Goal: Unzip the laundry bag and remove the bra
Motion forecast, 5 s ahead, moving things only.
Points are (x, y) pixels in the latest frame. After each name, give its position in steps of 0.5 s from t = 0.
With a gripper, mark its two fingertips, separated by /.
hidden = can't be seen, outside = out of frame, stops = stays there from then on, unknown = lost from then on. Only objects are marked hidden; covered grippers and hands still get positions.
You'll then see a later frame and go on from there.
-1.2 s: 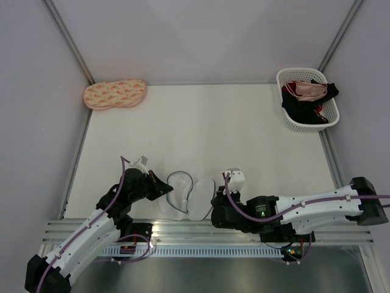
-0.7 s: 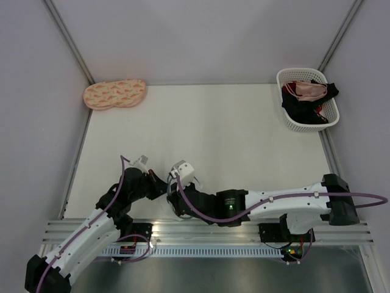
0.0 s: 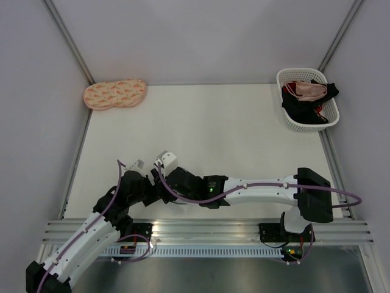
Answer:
white mesh laundry bag: (178, 193) (179, 192) (179, 192) (179, 192) (179, 192) (179, 192) (179, 188) (171, 171) (139, 146) (113, 136) (99, 132)
robot's left gripper: (161, 195)/(174, 186) (156, 190)/(167, 178) (151, 183)/(158, 171) (161, 188)/(168, 178) (164, 193)/(173, 184) (167, 190)/(172, 185) (171, 186)/(172, 186) (172, 157)/(172, 157) (138, 132)/(138, 132) (100, 143)/(100, 143) (93, 139)/(92, 131)
robot's right gripper: (157, 192)/(165, 184) (171, 194)/(178, 186) (181, 196)/(188, 189) (187, 195)/(194, 189) (187, 200)/(195, 194) (188, 198)/(194, 193) (188, 197)/(195, 192) (195, 192)/(201, 188) (209, 191)/(215, 187) (210, 193)/(216, 189) (213, 195)/(219, 191)

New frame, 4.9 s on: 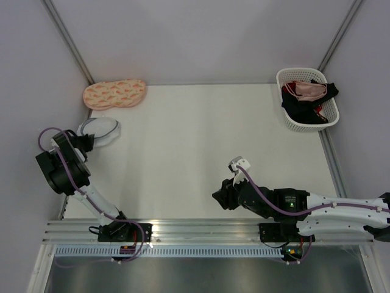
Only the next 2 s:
robot's left gripper: (93, 136)/(93, 135) (98, 142)/(94, 126) (116, 139)/(119, 125) (160, 165)/(163, 163) (168, 171)/(175, 172)
robot's right gripper: (213, 195)/(219, 191) (207, 198)/(219, 191) (207, 195)/(223, 185) (218, 187)/(235, 179) (219, 184)/(236, 177)

